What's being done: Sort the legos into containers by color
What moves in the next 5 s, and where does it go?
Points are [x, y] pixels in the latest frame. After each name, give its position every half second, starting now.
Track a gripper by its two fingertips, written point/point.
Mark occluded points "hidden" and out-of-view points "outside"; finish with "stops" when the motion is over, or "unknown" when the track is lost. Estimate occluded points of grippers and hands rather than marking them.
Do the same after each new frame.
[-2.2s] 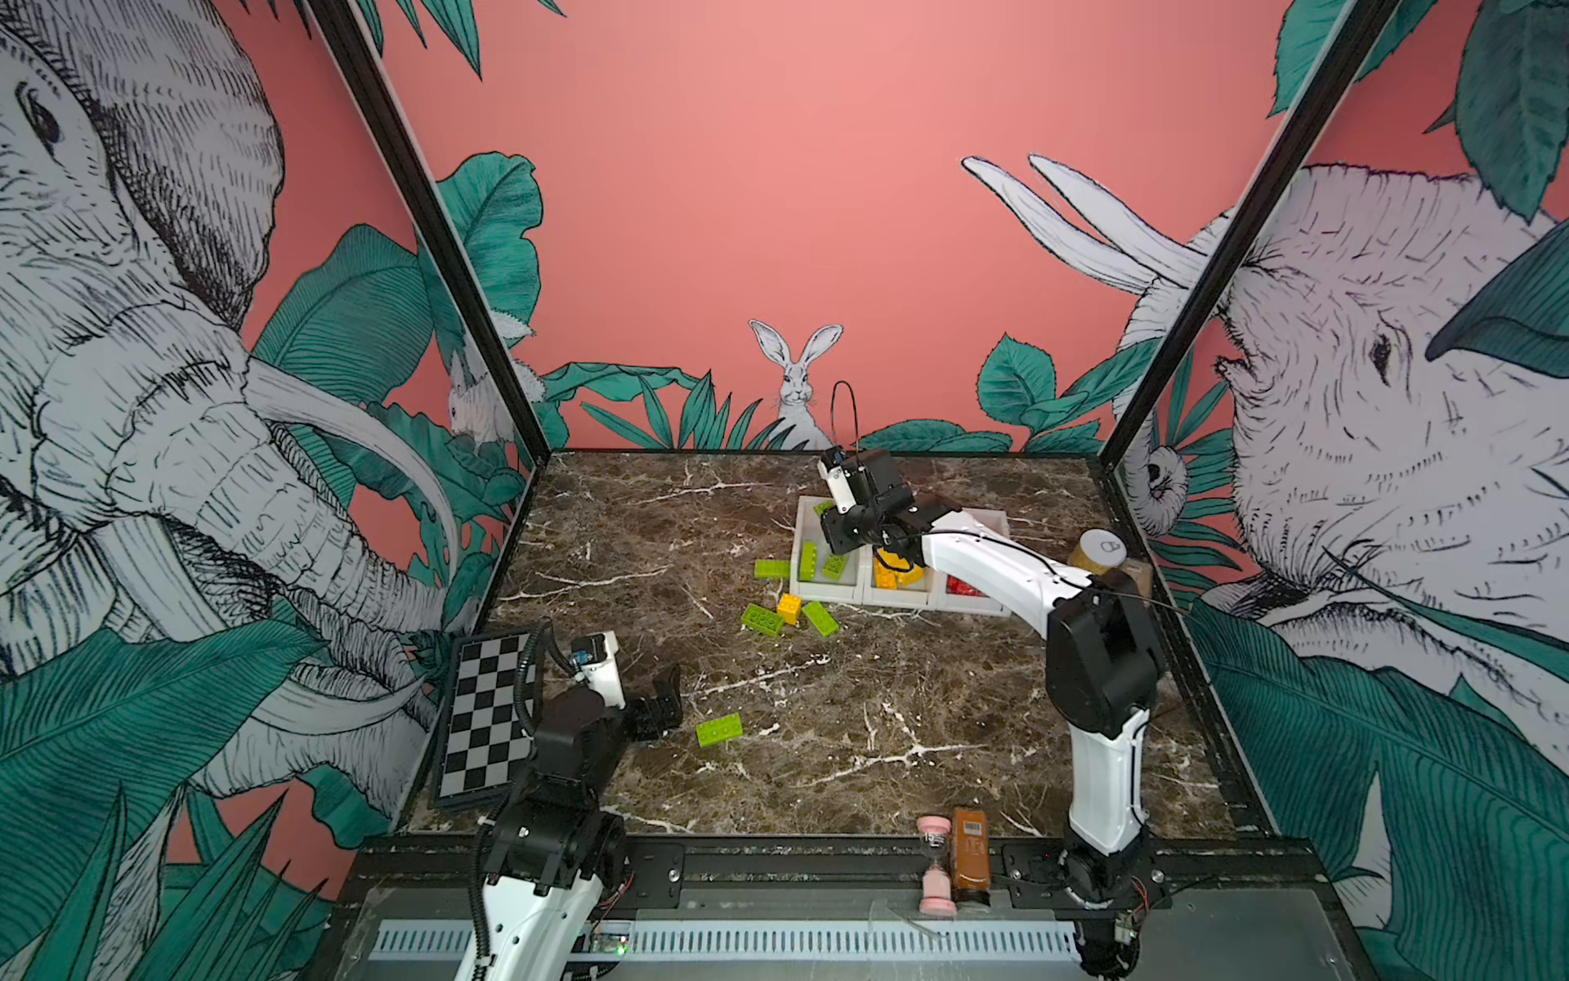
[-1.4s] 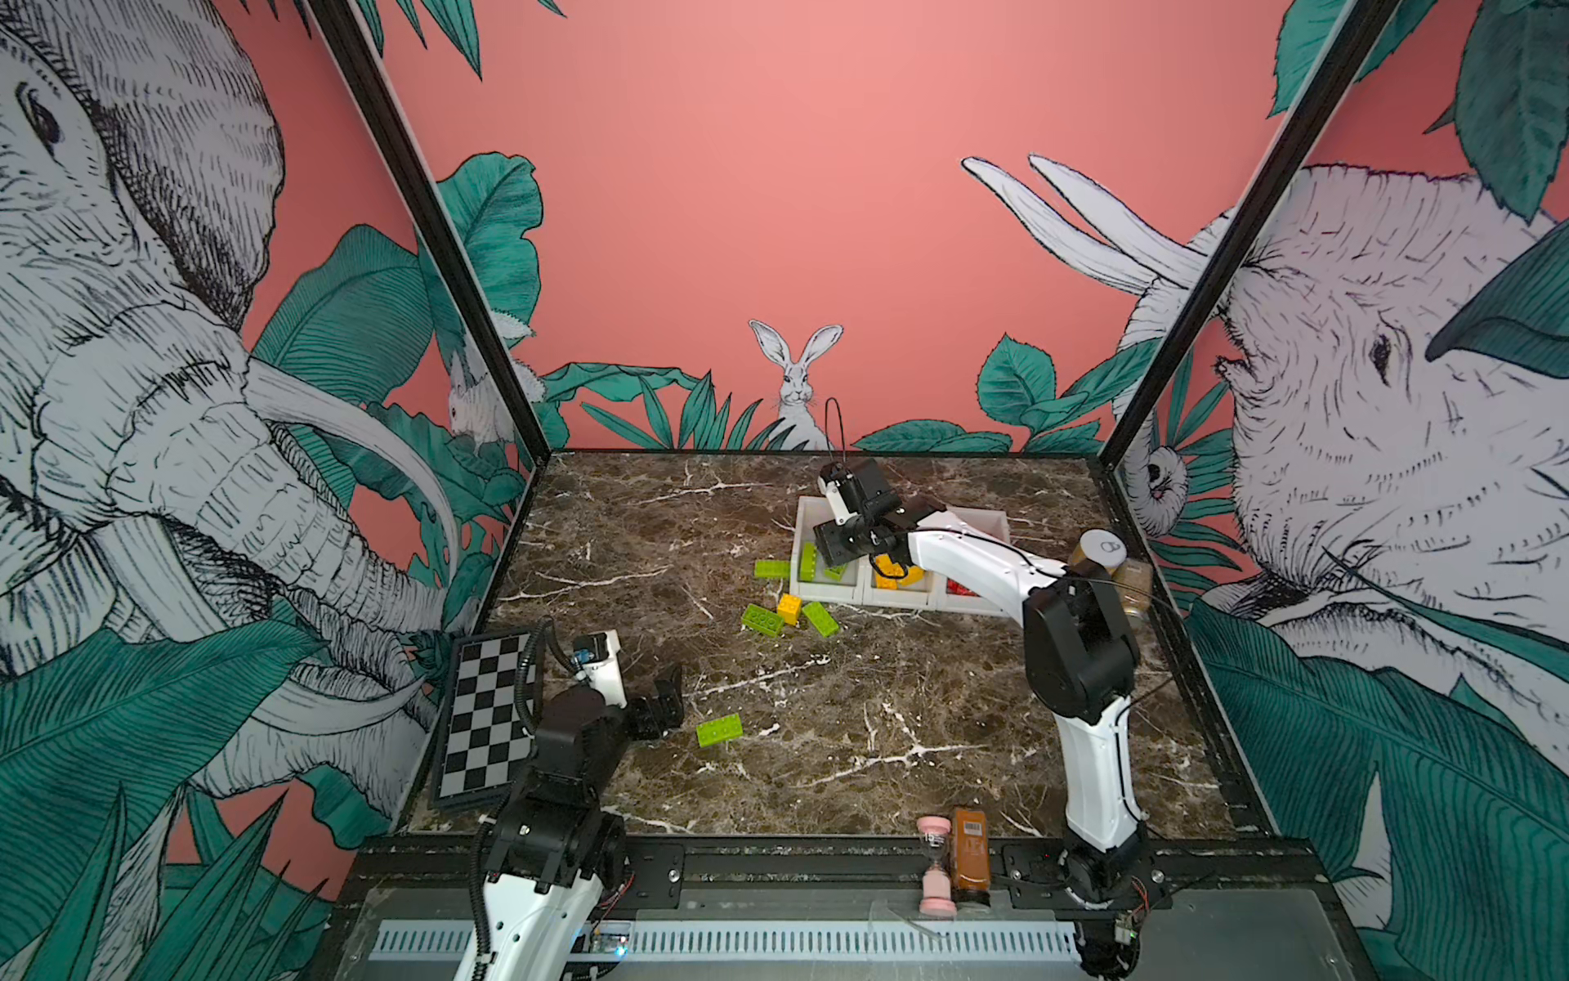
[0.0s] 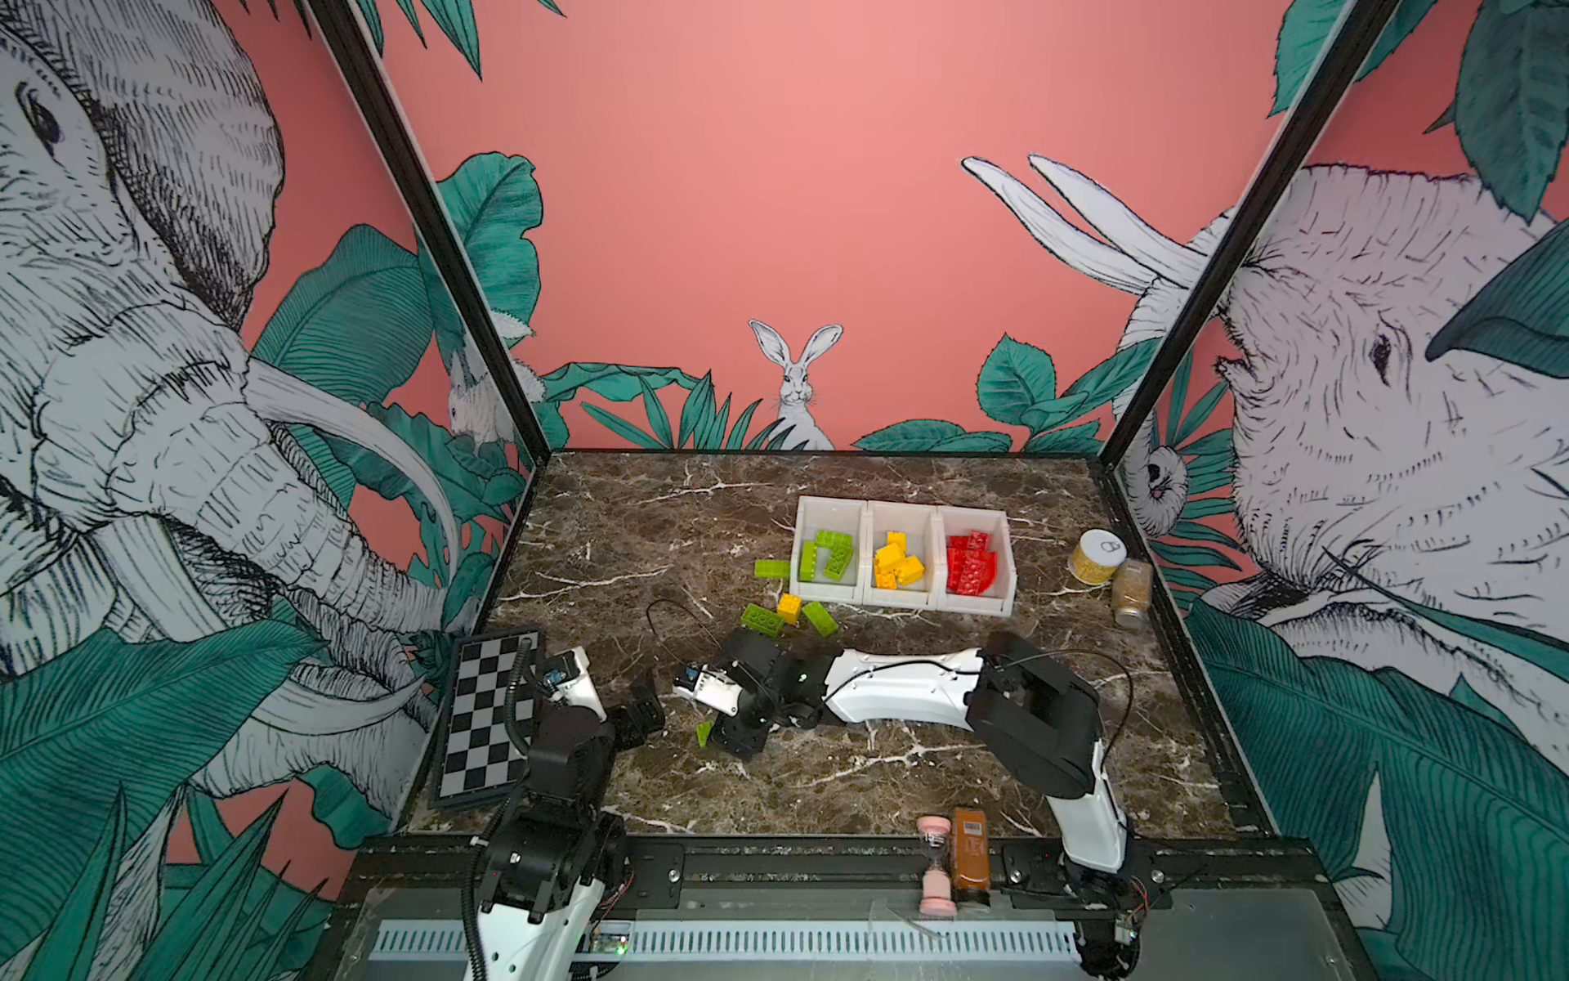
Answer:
green lego brick: [709, 726] [706, 723] hidden hidden hidden hidden hidden [837, 562] stops
robot's right gripper: [706, 749]/[723, 707] [711, 742]/[726, 707] [724, 703]/[749, 671] [734, 696]/[757, 671] [739, 688]/[752, 675] [755, 645]/[766, 636] [796, 544]/[808, 539] [805, 537]/[823, 532] [825, 558]/[856, 549] [821, 654]/[852, 639] [812, 644]/[843, 629]

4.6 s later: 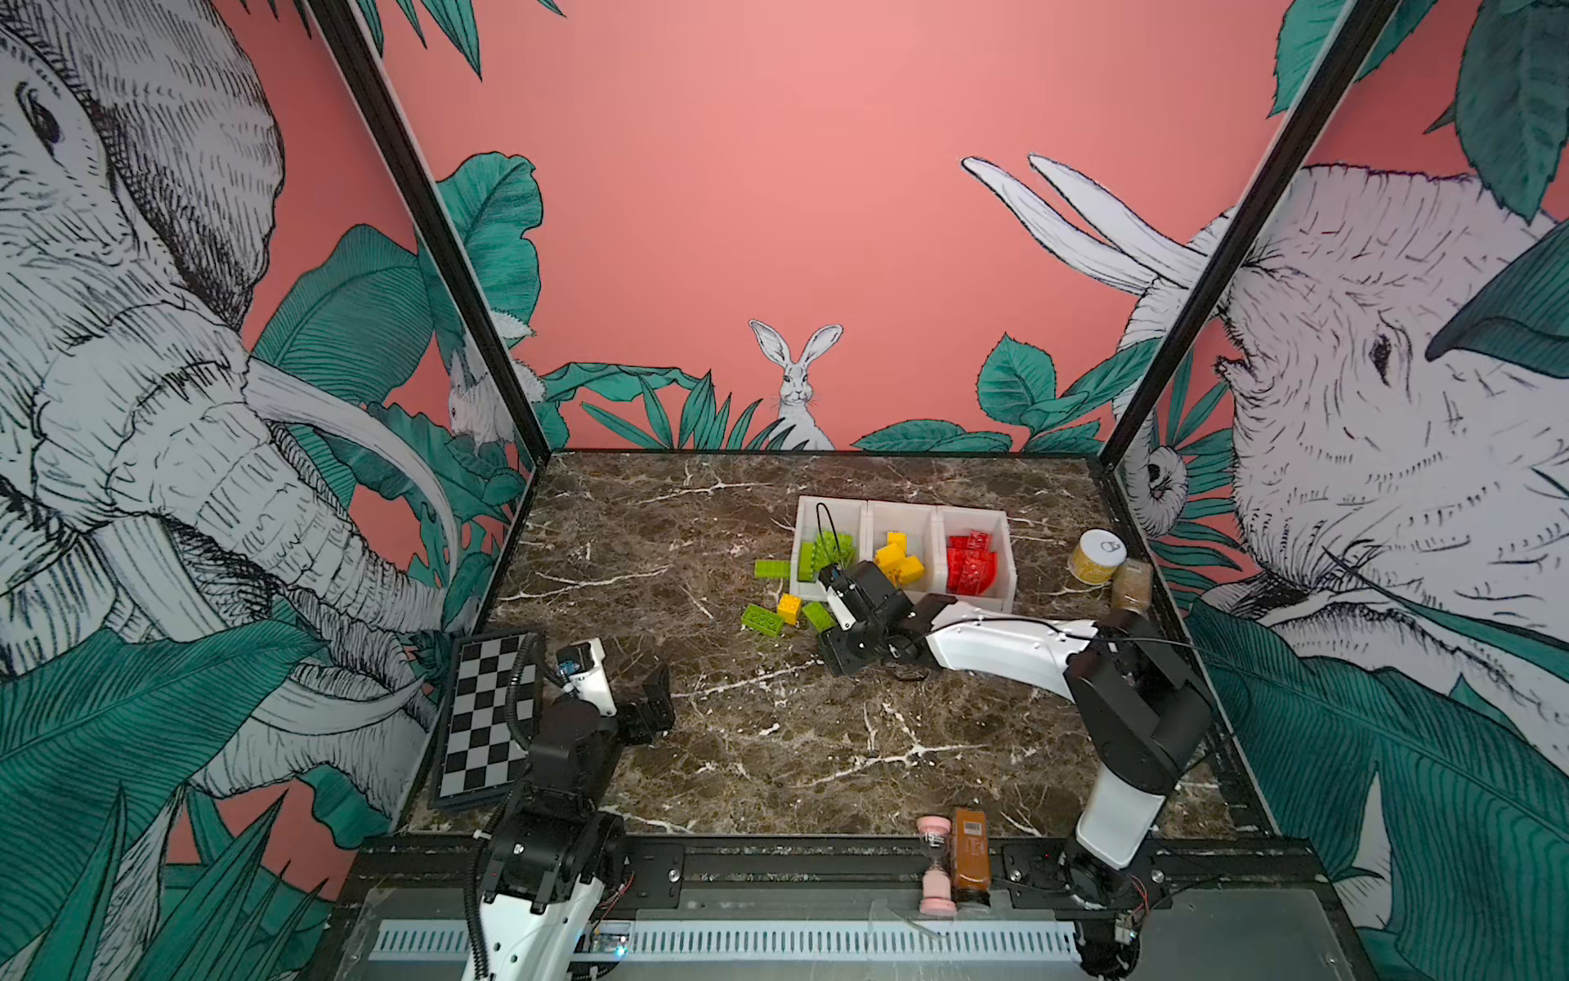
green lego brick: [819, 618] [819, 618] [817, 618] [823, 623] [837, 630] hidden [821, 557] [820, 560] hidden [819, 562] [819, 562]
robot's left gripper: [605, 682]/[665, 669] [605, 681]/[665, 668] [606, 681]/[666, 668] [606, 681]/[666, 669] [607, 681]/[666, 669] [607, 681]/[666, 669] [608, 680]/[667, 669] [609, 680]/[668, 669] [609, 679]/[668, 668] [637, 646]/[694, 633] [715, 536]/[760, 532]
robot's right gripper: [817, 652]/[848, 637] [811, 642]/[840, 627] [811, 638]/[833, 626] [815, 636]/[827, 630] [836, 659]/[848, 652] [835, 578]/[849, 575] [827, 539]/[840, 536] [817, 547]/[847, 539] [755, 566]/[784, 542] [828, 550]/[866, 530] [929, 619]/[974, 599]

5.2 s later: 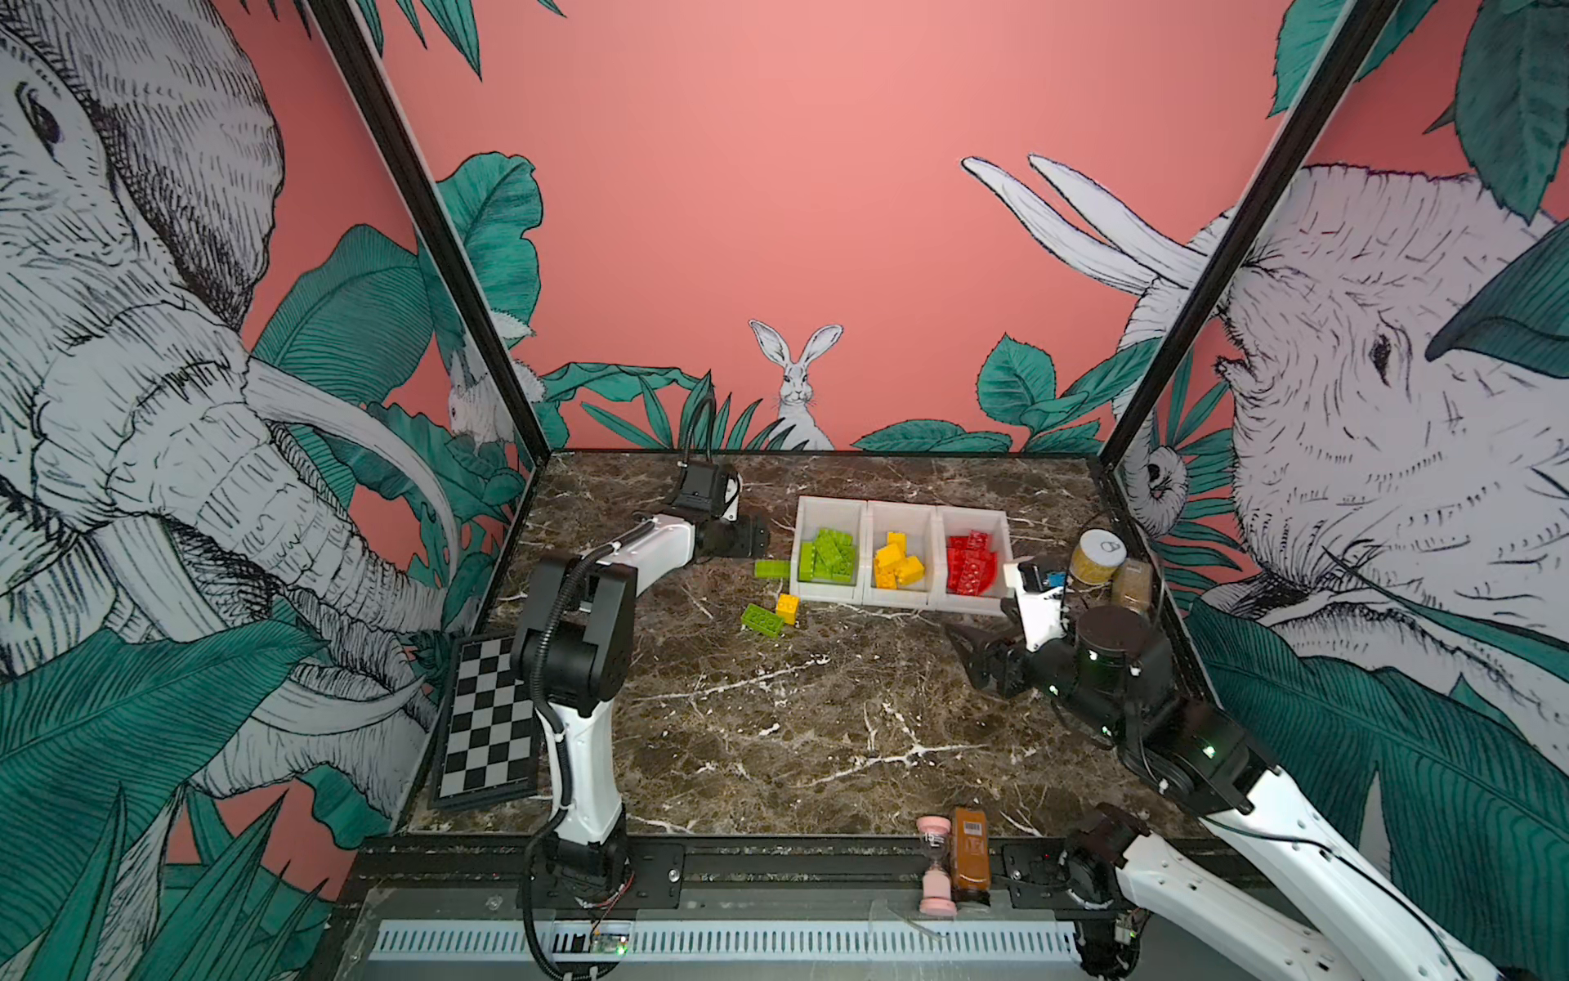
robot's left gripper: [725, 541]/[770, 541] [732, 570]/[774, 575] [711, 596]/[754, 601] [693, 620]/[746, 626] [724, 535]/[768, 540] [740, 552]/[782, 559] [720, 597]/[763, 602] [693, 628]/[742, 631] [731, 641]/[772, 654] [751, 641]/[773, 651] [742, 629]/[758, 636]
robot's right gripper: [945, 625]/[993, 606] [940, 632]/[990, 613] [943, 634]/[994, 615] [944, 635]/[996, 616] [949, 637]/[999, 620] [949, 640]/[999, 625] [946, 641]/[997, 625] [945, 642]/[995, 627] [945, 648]/[995, 634] stops

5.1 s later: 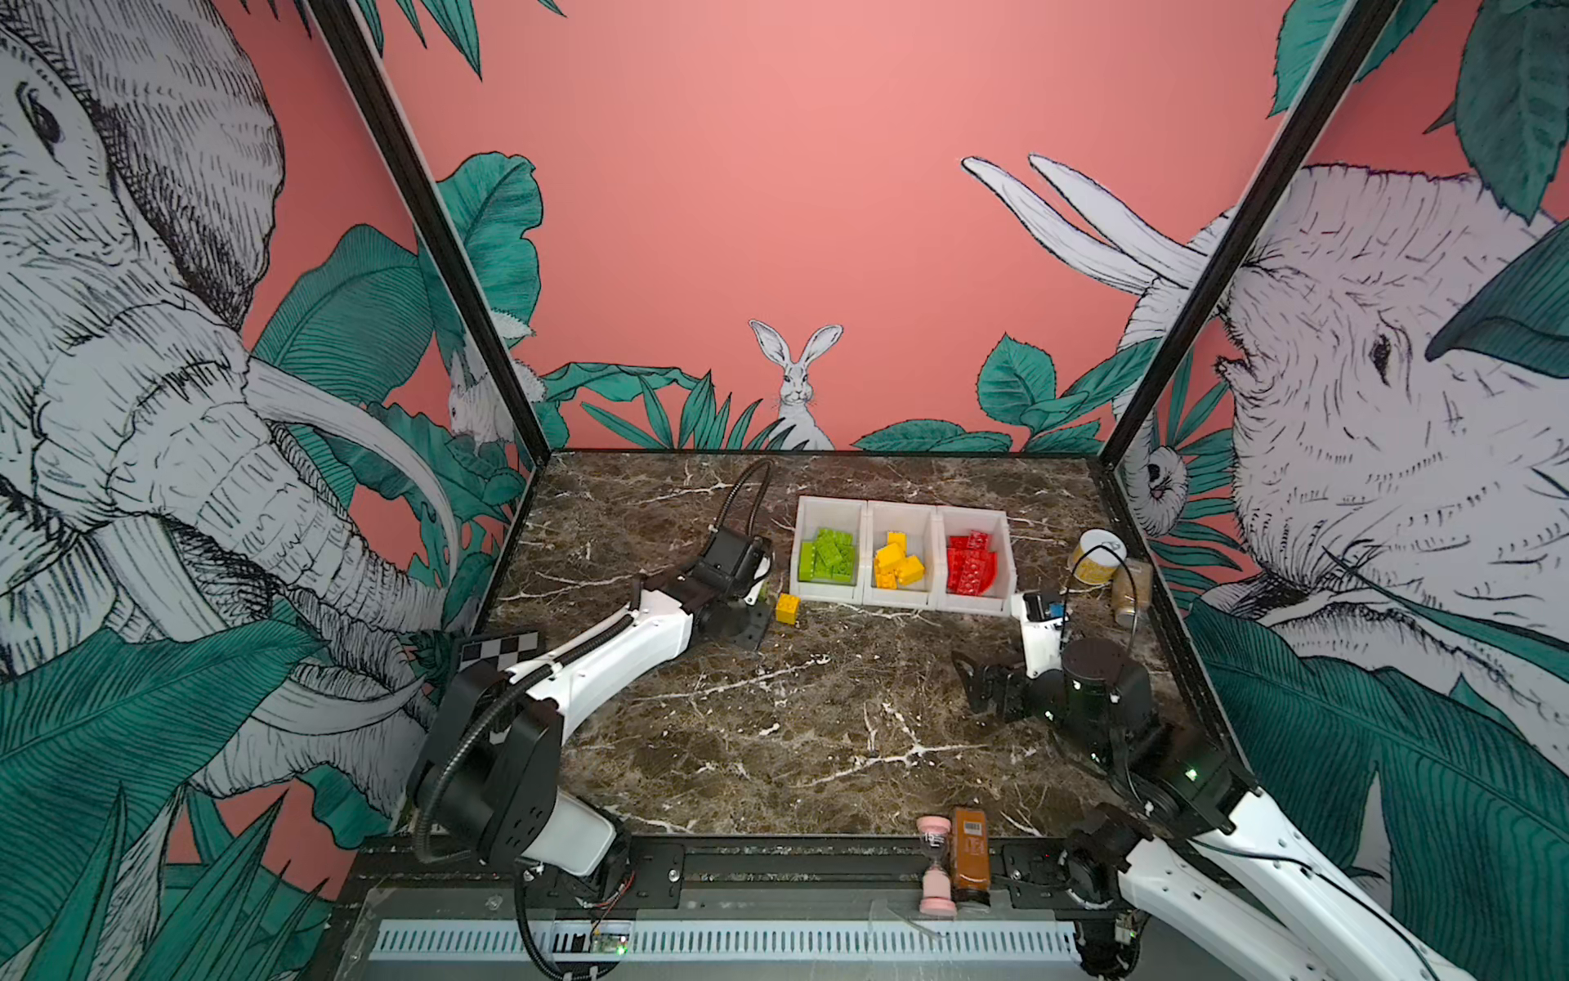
green lego brick: hidden hidden [758, 584] [758, 584] [758, 584] hidden hidden [753, 584] hidden hidden [846, 568]
robot's left gripper: [742, 615]/[759, 621] [812, 525]/[827, 531] [826, 536]/[846, 545] [807, 506]/[845, 524] [720, 507]/[762, 517] [733, 549]/[768, 557] [743, 579]/[772, 586] [749, 577]/[763, 581] [779, 501]/[795, 506] [824, 537]/[838, 543] [798, 519]/[833, 539]
robot's right gripper: [951, 654]/[1003, 642] [949, 657]/[1000, 646] [940, 662]/[991, 652] [940, 664]/[991, 653] [939, 665]/[989, 654] [933, 670]/[982, 659] [926, 670]/[974, 659] [927, 675]/[974, 665] [934, 669]/[982, 661] [944, 671]/[993, 664] [943, 675]/[994, 669]

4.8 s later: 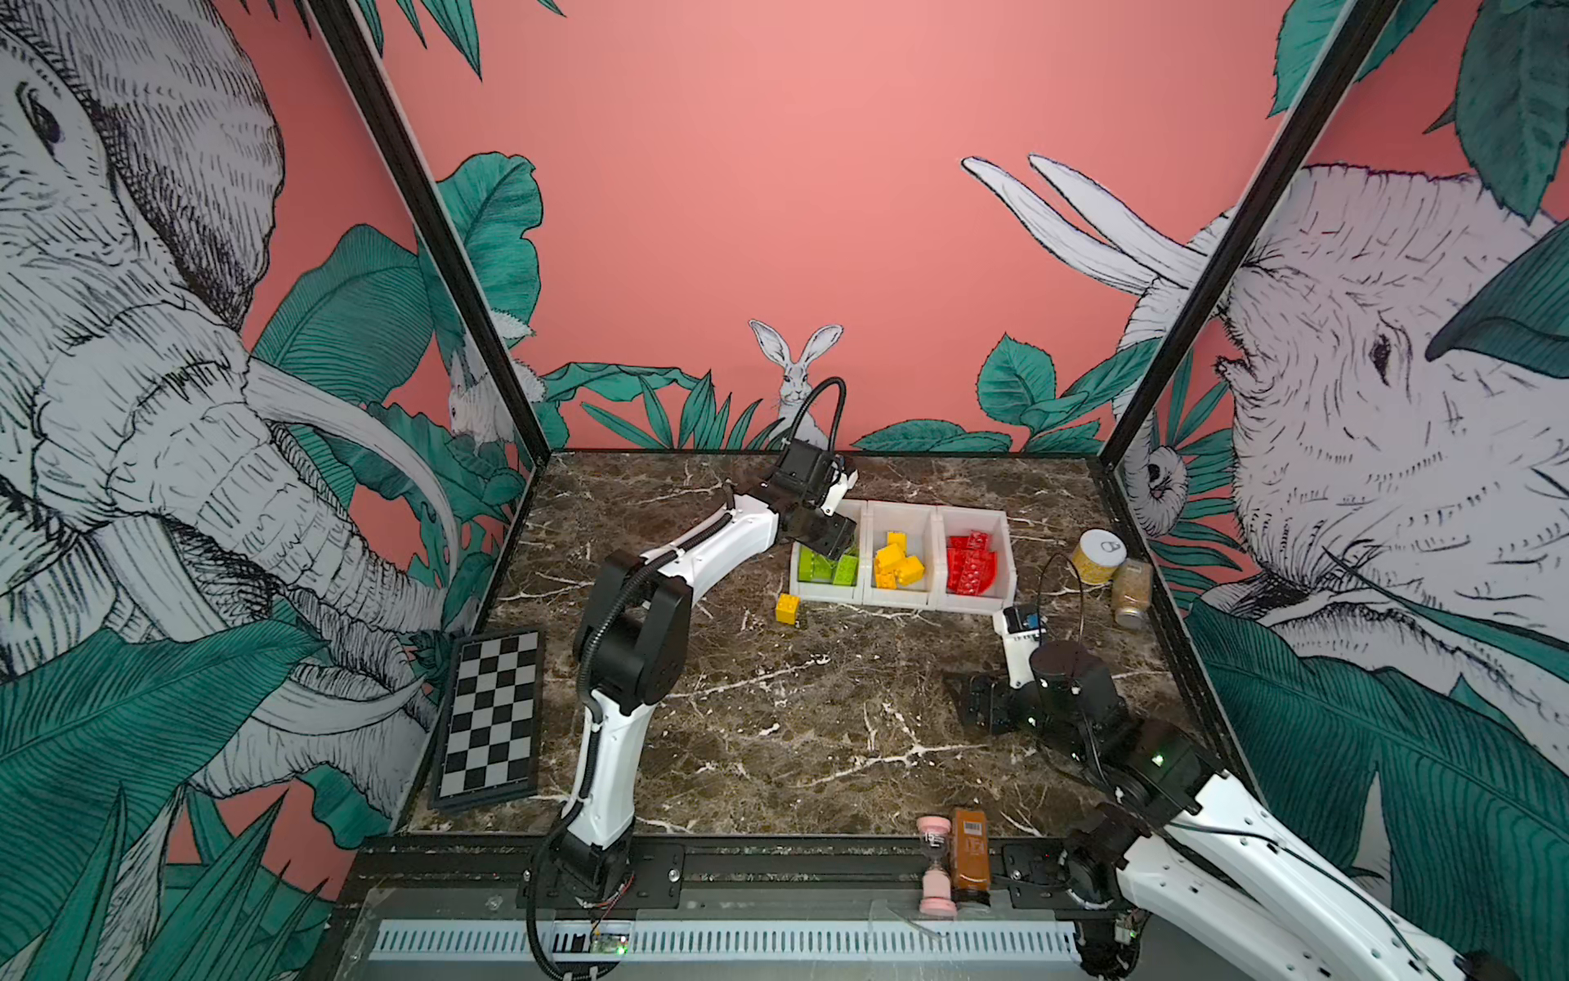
small yellow lego brick: [787, 608] [787, 608] hidden hidden hidden hidden hidden [911, 567] stops
robot's left gripper: [818, 524]/[849, 539] [761, 551]/[802, 574] [764, 583]/[800, 603] [778, 593]/[796, 602] [784, 590]/[799, 599] [887, 525]/[901, 534] [904, 528]/[934, 549] [769, 503]/[819, 529] [582, 612]/[645, 610] [587, 595]/[646, 592] [592, 589]/[650, 586]
robot's right gripper: [944, 676]/[994, 669] [940, 669]/[989, 663] [938, 670]/[986, 664] [938, 680]/[986, 675] [945, 676]/[995, 672] [965, 684]/[1014, 682] [970, 695]/[1022, 694] [963, 647]/[1024, 637] [1038, 634]/[1100, 648] [1025, 595]/[1084, 603] [1031, 597]/[1091, 606]

